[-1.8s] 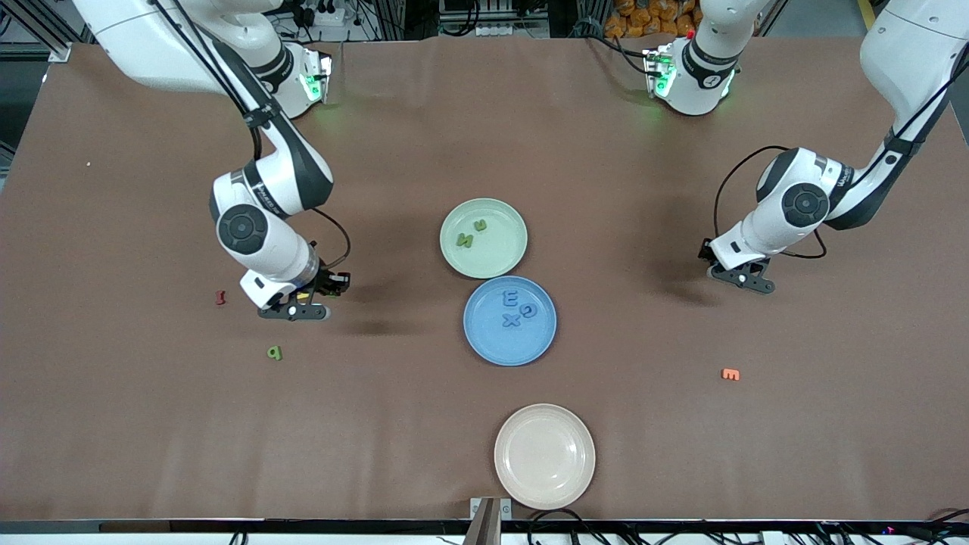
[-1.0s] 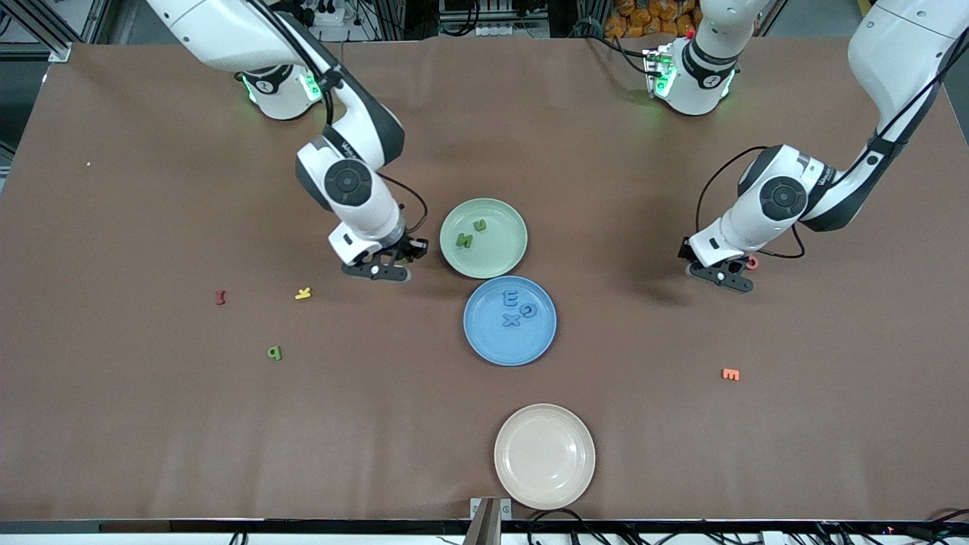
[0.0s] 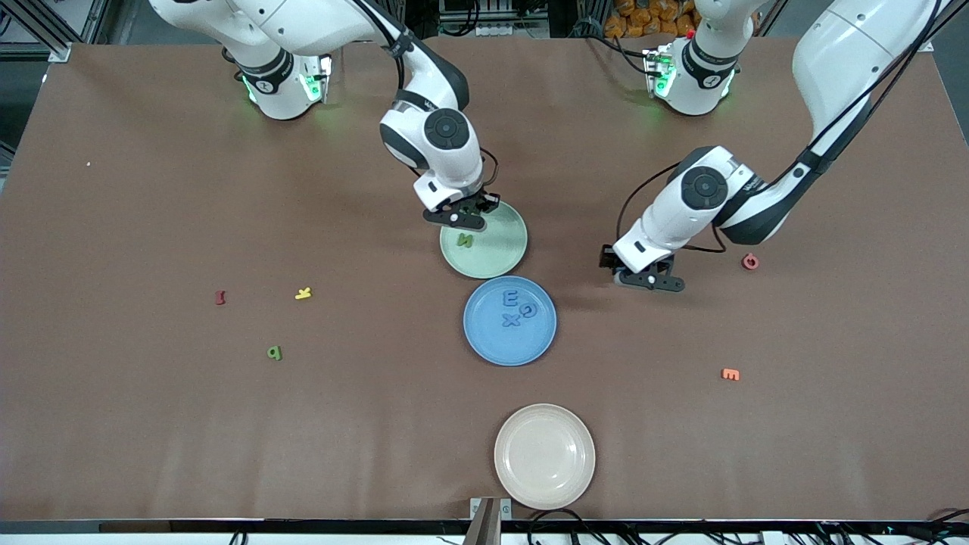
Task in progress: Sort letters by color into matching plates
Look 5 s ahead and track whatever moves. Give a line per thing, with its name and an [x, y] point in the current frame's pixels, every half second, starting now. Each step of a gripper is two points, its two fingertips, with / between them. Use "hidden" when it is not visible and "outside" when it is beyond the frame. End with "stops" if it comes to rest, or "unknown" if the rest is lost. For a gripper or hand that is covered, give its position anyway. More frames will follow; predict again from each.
robot's left gripper: [613, 272]/[627, 274] [557, 282]/[571, 283] [523, 295]/[537, 295] [497, 305]/[510, 306] [483, 311]/[516, 314] [504, 326]/[544, 328] [570, 343]/[613, 348] [633, 368]/[677, 368] [657, 344]/[704, 343] [697, 324]/[744, 325] [747, 297]/[801, 295]
robot's right gripper: [467, 212]/[478, 213] [477, 208]/[488, 210] [478, 212]/[488, 214] [477, 217]/[487, 219] [472, 218]/[490, 222] [473, 222]/[494, 226] [464, 237]/[485, 242] [441, 252]/[463, 258] [397, 269]/[420, 275] [339, 295]/[362, 302] [275, 314]/[299, 319]

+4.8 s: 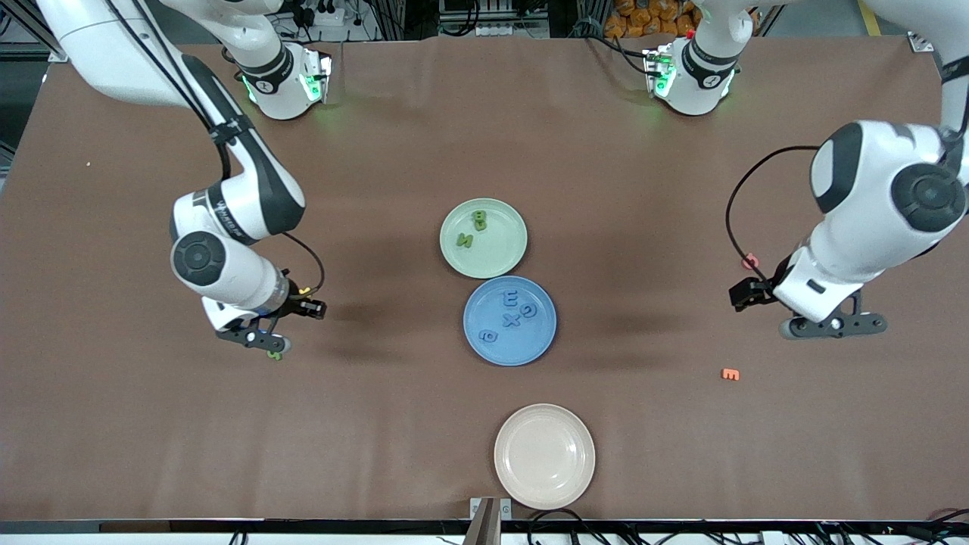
robot's left gripper: [740, 307]/[791, 304] [767, 277]/[823, 276] [802, 235]/[863, 237] [821, 213]/[885, 215] [826, 198]/[891, 200] [826, 198]/[891, 199] [825, 199]/[889, 201] [830, 201]/[895, 202] stops
robot's right gripper: [294, 309]/[317, 315] [236, 326]/[260, 329] [195, 341]/[221, 342] [216, 358]/[241, 357] [241, 362]/[265, 358] [264, 360]/[288, 355] [258, 361]/[281, 353] [260, 358]/[280, 351] stops

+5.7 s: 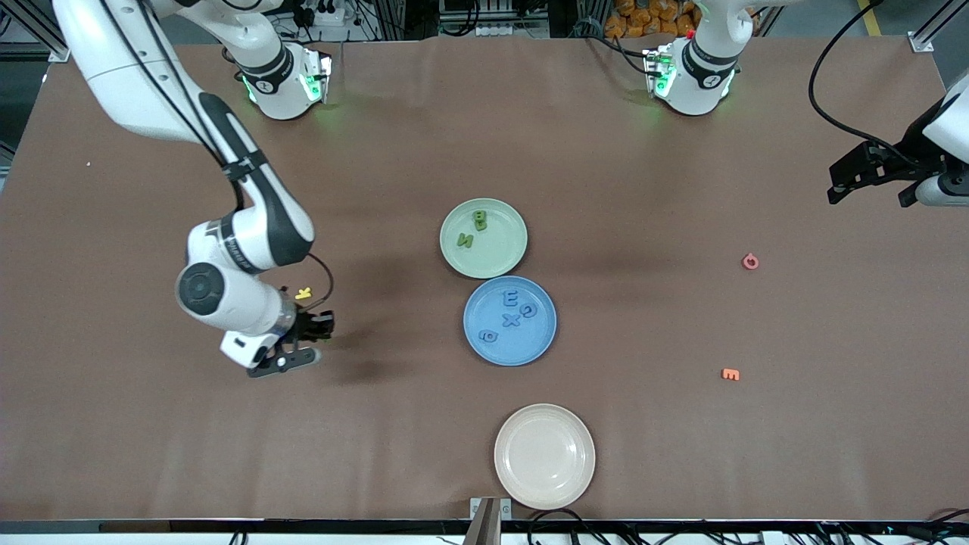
robot's right gripper: [316, 337]/[327, 334] [377, 311]/[389, 309] [428, 275]/[439, 274] [457, 243]/[468, 242] [463, 226]/[474, 225] [462, 227]/[473, 226] [463, 232]/[474, 232] [454, 235]/[479, 234] [444, 240]/[470, 241] [425, 240]/[456, 242] [388, 232]/[432, 237]

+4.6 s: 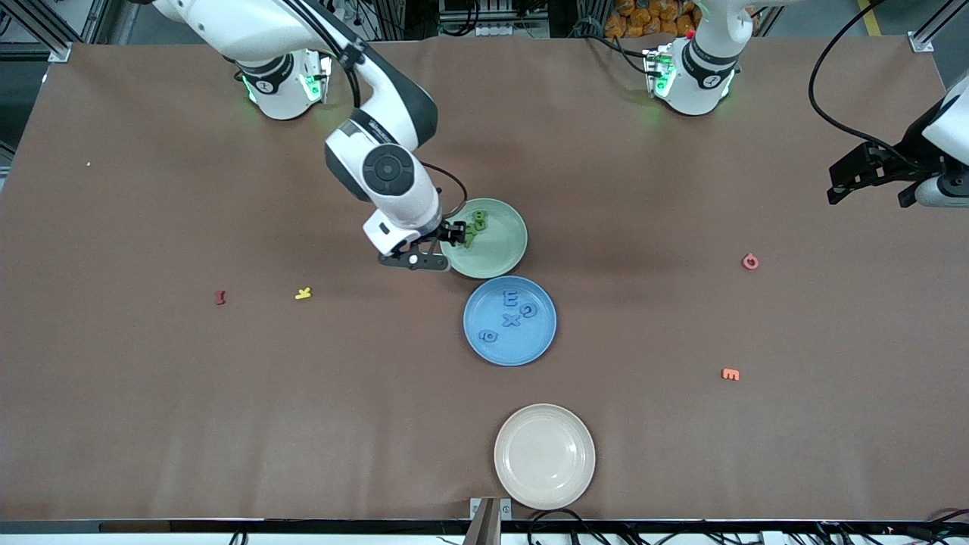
robot's right gripper: [420, 239]/[452, 241] [383, 232]/[428, 237] [333, 236]/[382, 240] [263, 243]/[314, 244] [202, 250]/[255, 248] [150, 250]/[206, 246] [110, 245]/[170, 243] [91, 246]/[153, 246] [76, 247]/[138, 248] [75, 251]/[137, 248] [94, 246]/[156, 241]

